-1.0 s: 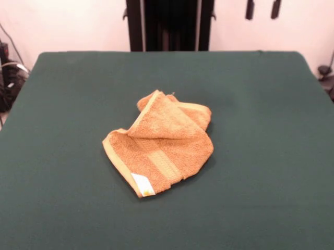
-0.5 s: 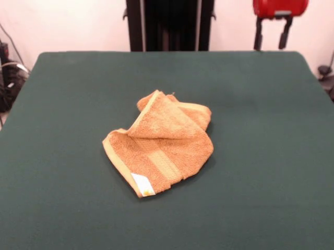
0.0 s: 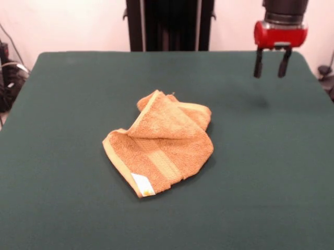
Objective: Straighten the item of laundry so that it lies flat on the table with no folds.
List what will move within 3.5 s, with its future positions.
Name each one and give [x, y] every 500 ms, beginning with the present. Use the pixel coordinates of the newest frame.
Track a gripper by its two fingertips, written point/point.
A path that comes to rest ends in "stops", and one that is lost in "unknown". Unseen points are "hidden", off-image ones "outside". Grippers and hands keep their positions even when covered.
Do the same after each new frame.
orange towel: [161, 143] [161, 143] [161, 143] [161, 143] [159, 146] [157, 149] stops
red robot gripper: [257, 78]/[281, 77] [253, 64]/[278, 64] [244, 24]/[273, 24] [223, 83]/[251, 85] [200, 120]/[225, 125] [191, 133]/[214, 139] stops

